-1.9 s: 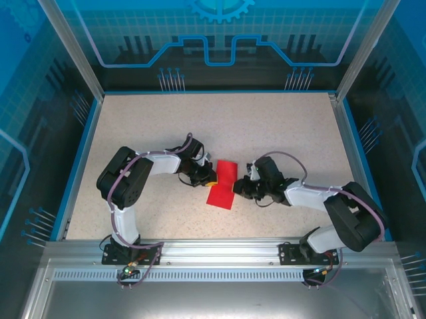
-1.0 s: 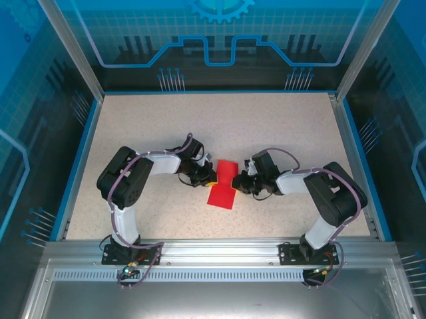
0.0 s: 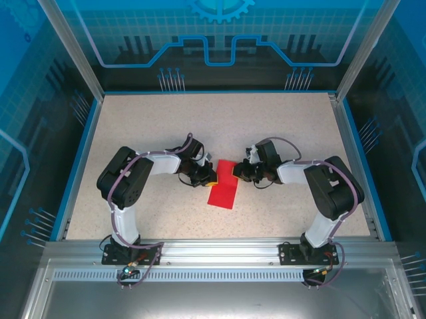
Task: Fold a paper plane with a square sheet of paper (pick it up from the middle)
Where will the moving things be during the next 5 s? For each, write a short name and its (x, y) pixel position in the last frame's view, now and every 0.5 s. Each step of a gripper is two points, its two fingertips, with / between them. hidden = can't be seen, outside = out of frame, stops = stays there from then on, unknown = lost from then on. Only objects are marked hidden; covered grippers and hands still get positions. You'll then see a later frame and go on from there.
robot's right gripper: (232, 174)/(233, 174) (227, 173)/(229, 174) (230, 185)/(232, 185) (231, 182)/(232, 183) (231, 177)/(232, 178) (232, 177)/(233, 177) (233, 173)/(233, 173) (235, 166)/(236, 166) (235, 167)/(236, 167) (237, 165)/(237, 166) (237, 162)/(238, 163)

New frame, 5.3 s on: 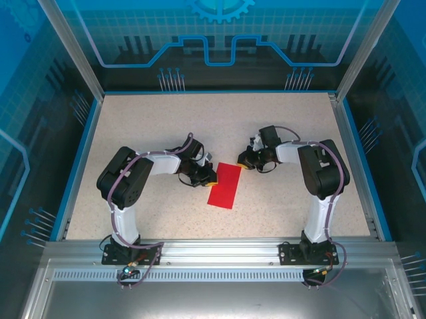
robot's right gripper: (237, 163)/(238, 164) (240, 159)/(241, 159) (231, 192)/(232, 193) (228, 205)/(229, 205) (227, 207)/(229, 207) (233, 187)/(235, 188) (233, 179)/(235, 179) (234, 167)/(235, 168) (235, 166)/(236, 166) (236, 165)/(237, 165) (238, 159)/(242, 161)

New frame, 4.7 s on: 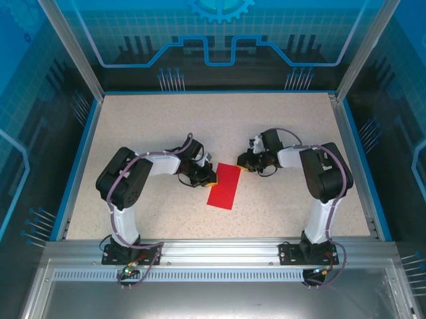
robot's left gripper: (216, 184)/(216, 184) (209, 180)/(215, 177) (203, 181)/(209, 177) (205, 184)/(212, 181) (205, 186)/(212, 182) (205, 188)/(213, 184) (208, 190)/(215, 187) (211, 193)/(218, 190) (214, 192)/(220, 189) (217, 188)/(220, 187) (218, 188)/(219, 187)
robot's right gripper: (236, 164)/(238, 165) (234, 176)/(239, 178) (230, 191)/(235, 192) (230, 193)/(235, 195) (230, 190)/(235, 192) (230, 192)/(235, 194) (230, 192)/(235, 194) (230, 192)/(235, 194) (230, 192)/(235, 194) (231, 187)/(241, 188) (208, 209)/(222, 199)

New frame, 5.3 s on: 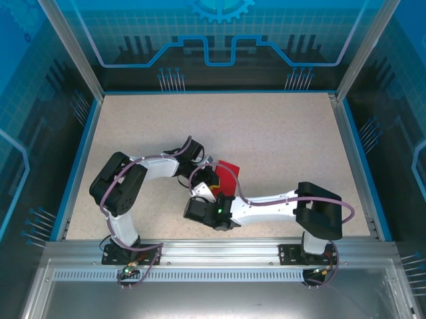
robot's left gripper: (217, 188)/(219, 187) (217, 188)/(219, 187) (217, 189)/(219, 188) (214, 189)/(220, 186) (206, 182)/(216, 177) (205, 184)/(213, 179) (207, 187)/(216, 182) (207, 190)/(217, 185) (211, 190)/(219, 185) (212, 190)/(220, 185) (216, 187)/(225, 182)
robot's right gripper: (204, 209)/(218, 198) (210, 204)/(218, 199) (214, 202)/(217, 200) (218, 201)/(218, 200) (228, 198)/(228, 198) (227, 194)/(230, 193) (226, 194)/(232, 194) (232, 193)/(239, 194) (232, 193)/(239, 194) (232, 190)/(240, 191) (235, 191)/(244, 191)

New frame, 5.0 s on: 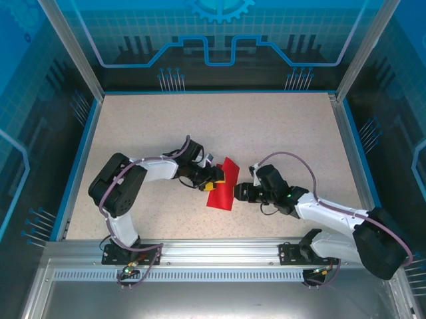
robot's right gripper: (235, 191)/(244, 191) (233, 192)/(243, 192) (212, 203)/(226, 196) (204, 210)/(219, 198) (211, 206)/(222, 197) (217, 202)/(220, 199) (218, 202)/(222, 199) (206, 205)/(221, 195) (214, 202)/(224, 196) (219, 199)/(222, 197) (225, 199)/(225, 199)

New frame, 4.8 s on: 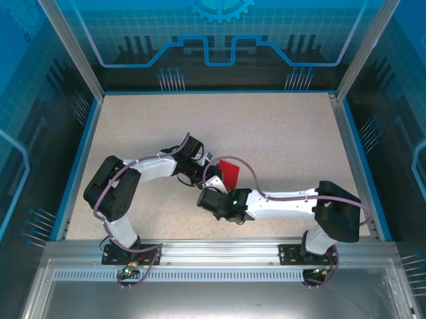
robot's left gripper: (215, 186)/(222, 182) (205, 181)/(216, 176) (205, 185)/(213, 181) (210, 187)/(217, 183) (215, 190)/(220, 187) (216, 190)/(222, 188) stops
robot's right gripper: (221, 200)/(221, 200) (228, 197)/(228, 197) (230, 193)/(230, 193) (228, 191)/(228, 191) (230, 191)/(230, 191) (231, 190)/(231, 190) stops

